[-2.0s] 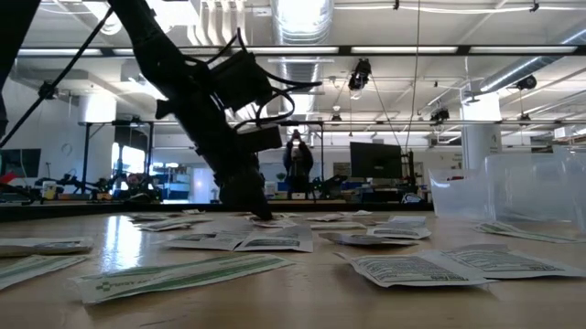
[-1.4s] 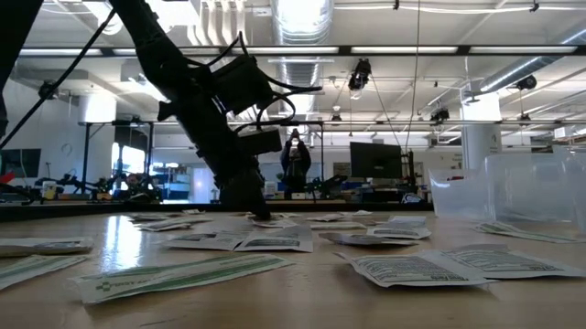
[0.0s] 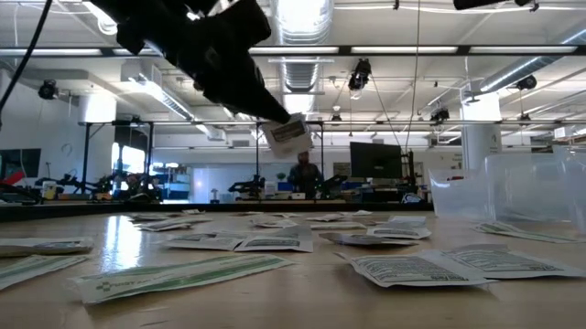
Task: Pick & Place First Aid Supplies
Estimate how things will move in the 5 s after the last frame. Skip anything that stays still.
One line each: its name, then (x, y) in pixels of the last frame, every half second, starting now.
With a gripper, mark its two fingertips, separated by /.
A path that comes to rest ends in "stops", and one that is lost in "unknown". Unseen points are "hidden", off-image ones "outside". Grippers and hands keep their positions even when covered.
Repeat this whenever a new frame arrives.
small square white wipe packet: (287, 136) (310, 89) (316, 64) (323, 49) (327, 47) (333, 56) (355, 87) (389, 117) (423, 107) (457, 98) (484, 134)
robot's left gripper: (288, 120)/(288, 120) (308, 70)/(308, 70) (312, 42)/(312, 42) (316, 29)/(316, 29) (318, 23)/(318, 23) (320, 34)/(320, 34) (316, 57)/(314, 50) (275, 115)/(277, 118) (249, 107)/(251, 109) (226, 101)/(226, 102) (212, 110)/(213, 112)
robot's right gripper: (461, 1)/(457, 7) (429, 42)/(424, 48) (362, 30)/(358, 34) (344, 41)/(341, 44) (340, 45)/(339, 45) (346, 56)/(346, 56) (367, 88)/(367, 88) (398, 113)/(398, 113) (427, 72)/(427, 72) (461, 96)/(461, 96) (494, 138)/(494, 138)

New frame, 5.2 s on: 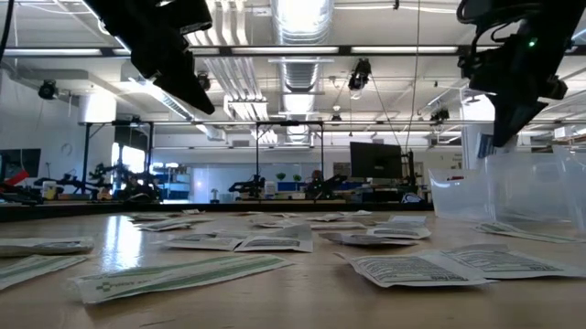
small square white wipe packet: (495, 149) (485, 171) (485, 171) hidden hidden hidden hidden hidden hidden hidden hidden
robot's left gripper: (212, 110)/(213, 112) (201, 119)/(201, 121) (191, 130)/(191, 130) (182, 141)/(185, 144) (164, 144)/(160, 152) (143, 181)/(130, 184) (126, 147)/(92, 130) (90, 112)/(27, 71) (19, 149)/outside (33, 174)/outside outside
robot's right gripper: (497, 146)/(497, 146) (490, 170)/(490, 170) (489, 171)/(491, 171) (479, 157)/(486, 159) (464, 113)/(468, 119) (477, 115)/(479, 120) (474, 116)/(476, 119) (466, 113)/(469, 117) (461, 109)/(463, 113) stops

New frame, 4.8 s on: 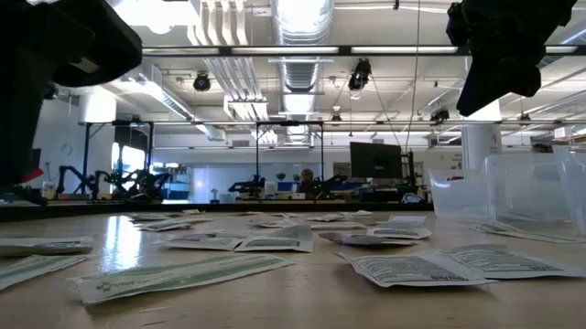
long green and white wrapped bandage: (27, 269) (27, 269) (27, 269) (28, 268) (30, 267) (31, 261) (30, 249) (38, 189) (95, 80) (224, 14) hidden
robot's right gripper: (461, 111)/(463, 114) (461, 111)/(463, 114) (461, 111)/(464, 115) (461, 111)/(463, 114) (461, 110)/(463, 114) (461, 110)/(463, 113) (476, 90)/(476, 94) (501, 12)/(497, 22) outside outside outside

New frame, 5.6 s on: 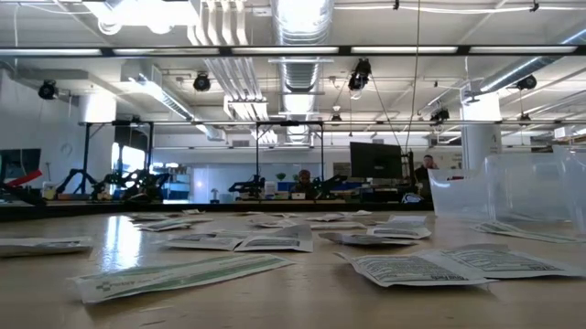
long green and white wrapped bandage: hidden hidden hidden hidden (521, 16) (553, 19) (572, 24) hidden hidden hidden hidden
robot's left gripper: outside outside outside outside outside outside outside outside outside outside (260, 27)/(257, 6)
robot's right gripper: outside outside outside outside (541, 37)/(541, 37) outside outside outside outside outside outside

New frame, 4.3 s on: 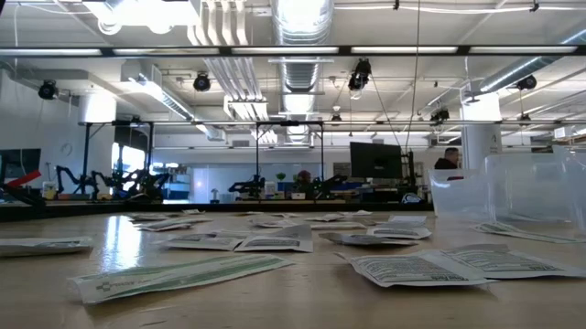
white packet with dark label: (276, 241) (276, 241) (276, 241) (276, 241) (276, 241) (276, 241) (276, 241) (274, 239) (274, 237) (277, 222) (281, 184)
robot's left gripper: outside outside (235, 57)/(229, 44) (246, 94)/(241, 85) (320, 110)/(312, 95) (310, 173)/(304, 169) (309, 183)/(304, 180) (313, 230)/(309, 236) (299, 241)/(296, 244) (295, 237)/(295, 237) (307, 169)/(307, 169)

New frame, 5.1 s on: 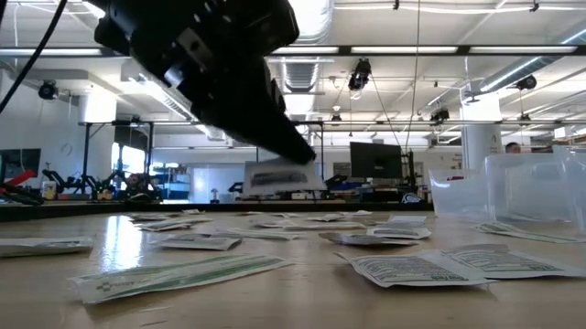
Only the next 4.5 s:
white packet with dark label: (282, 176) (332, 101) (363, 47) (368, 24) (369, 12) (367, 9) (370, 11) (373, 18) (379, 33) (411, 80)
robot's left gripper: (310, 156)/(310, 156) (350, 83)/(350, 83) (362, 31)/(362, 31) (367, 0)/(367, 0) (367, 0)/(367, 0) outside outside outside (357, 22)/(365, 14) (346, 40)/(360, 33)
robot's right gripper: outside outside (514, 8)/(507, 16) (441, 10)/(440, 29) outside/(426, 5) outside/(401, 21) (390, 7)/(394, 20) (393, 13)/(393, 13) (400, 23)/(400, 23) (430, 69)/(430, 69)

